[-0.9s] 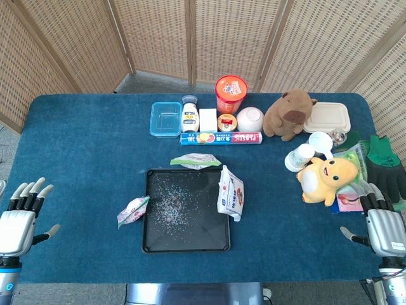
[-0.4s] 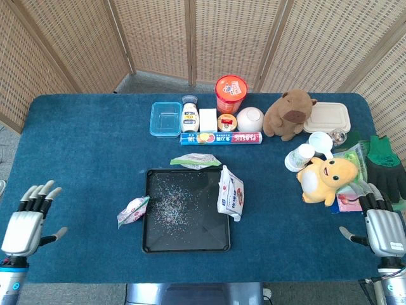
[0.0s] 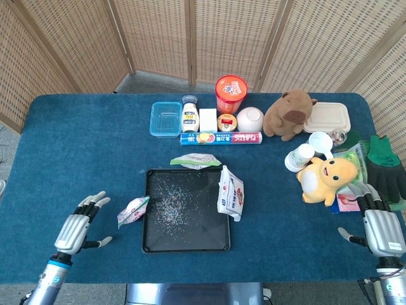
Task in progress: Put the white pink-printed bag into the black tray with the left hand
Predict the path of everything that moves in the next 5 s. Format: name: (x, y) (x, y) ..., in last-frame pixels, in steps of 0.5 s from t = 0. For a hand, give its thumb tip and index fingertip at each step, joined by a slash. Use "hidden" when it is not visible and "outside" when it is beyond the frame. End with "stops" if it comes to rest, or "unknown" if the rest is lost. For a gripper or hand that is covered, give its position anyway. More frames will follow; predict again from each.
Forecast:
white pink-printed bag: (133, 211) (133, 211) (132, 211) (129, 212) (129, 208) (139, 200) (146, 195) (149, 192) (145, 193) (131, 192) (130, 201)
left robot hand: (111, 238)/(109, 199) (126, 231)/(124, 193) (134, 226)/(134, 195) (123, 220)/(127, 198) (124, 212)/(131, 192) (143, 204)/(151, 190) (155, 199)/(164, 189) (157, 195)/(167, 187) (139, 193)/(145, 179) (121, 200)/(121, 179) (120, 208)/(120, 173)
right robot hand: (339, 229)/(349, 184) (339, 228)/(349, 184) (339, 227)/(349, 184) (338, 227)/(349, 184) (338, 228)/(349, 184) (338, 228)/(348, 184) (337, 229)/(346, 185) (336, 229)/(345, 185) (334, 230)/(343, 186) (332, 231)/(340, 187) (332, 231)/(339, 187)

